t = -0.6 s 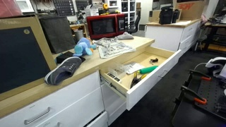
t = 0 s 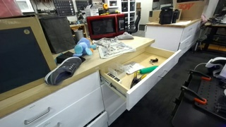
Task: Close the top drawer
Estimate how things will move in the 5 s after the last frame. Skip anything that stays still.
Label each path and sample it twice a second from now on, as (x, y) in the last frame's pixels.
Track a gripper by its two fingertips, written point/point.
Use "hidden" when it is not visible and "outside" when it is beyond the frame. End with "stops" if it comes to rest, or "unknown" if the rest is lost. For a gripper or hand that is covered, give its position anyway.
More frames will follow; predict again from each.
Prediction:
white wooden drawer with metal handle: (143, 72) (143, 72) (143, 72) (143, 72) (143, 72) (143, 72) (143, 72) (143, 72) (143, 72) (138, 70) (132, 67)
gripper: (155, 2)/outside (160, 6)/(150, 2) (181, 22)/(170, 23) (189, 26)/(178, 29) (182, 33)/(171, 35) (178, 44)/(168, 46) (182, 53)/(171, 55) (186, 59)/(180, 61) (175, 61)/(175, 61) (166, 59)/(166, 59) (157, 57)/(157, 57)

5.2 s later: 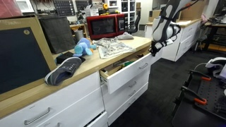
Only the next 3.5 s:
white wooden drawer with metal handle: (129, 66) (124, 64) stops
gripper: (154, 56)/(154, 56) (145, 52)/(145, 52) (149, 50)/(149, 50) (160, 45)/(160, 45) (159, 34)/(159, 34) (154, 33)/(154, 33) (154, 30)/(154, 30) (158, 26)/(157, 26)

